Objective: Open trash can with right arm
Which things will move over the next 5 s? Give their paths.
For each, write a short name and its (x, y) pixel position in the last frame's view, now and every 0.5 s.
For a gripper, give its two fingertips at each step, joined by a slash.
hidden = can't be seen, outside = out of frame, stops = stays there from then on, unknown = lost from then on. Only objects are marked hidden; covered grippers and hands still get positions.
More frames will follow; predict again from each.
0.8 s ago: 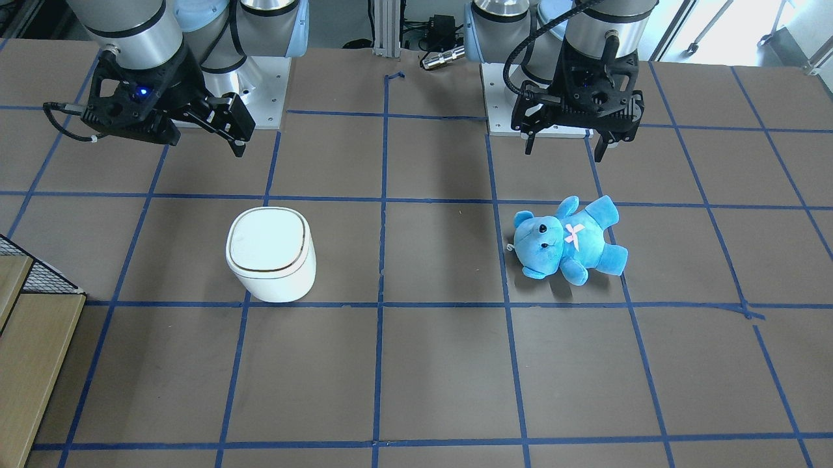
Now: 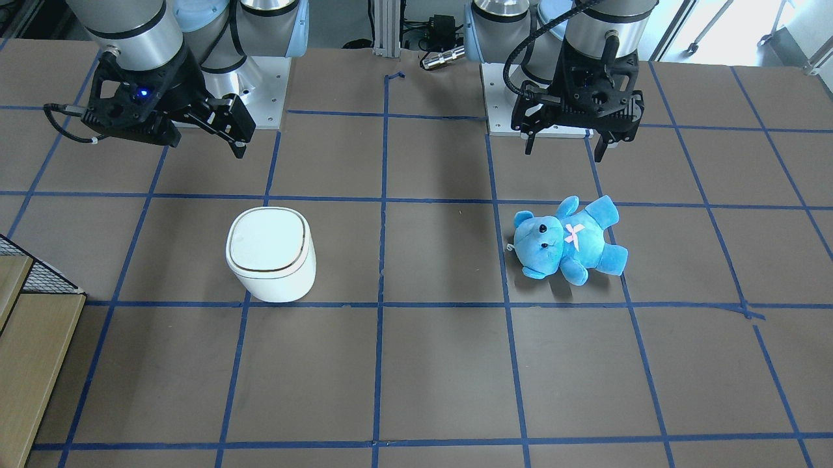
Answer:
robot's right gripper: (239, 153)/(180, 142) (239, 155)/(179, 143) (239, 155)/(179, 144) (240, 155)/(180, 144) (240, 155)/(180, 144) (239, 156)/(180, 144) (238, 157)/(181, 146) (237, 167)/(199, 160) (230, 187)/(229, 187) (239, 213)/(239, 213) (242, 222)/(242, 222)

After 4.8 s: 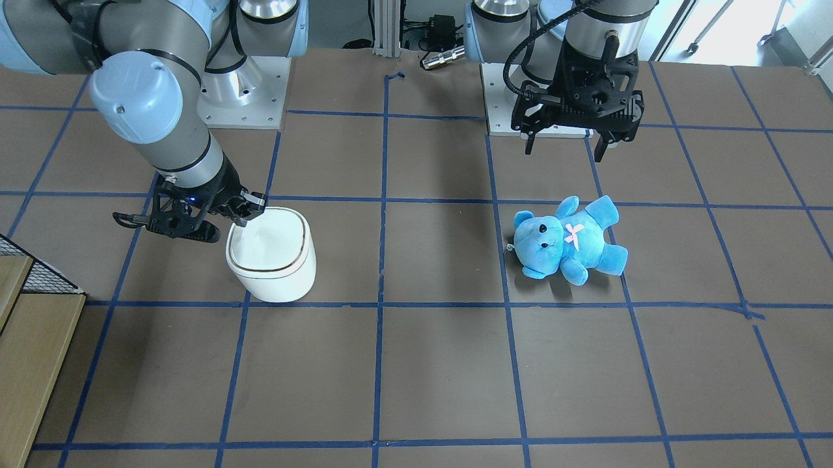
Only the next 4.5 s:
robot's right gripper: (242, 220)/(242, 220) (243, 224)/(243, 224) (244, 228)/(244, 228) (244, 230)/(244, 230) (234, 232)/(229, 231) (230, 215)/(189, 208) (234, 177)/(173, 166) (235, 151)/(174, 140) stops

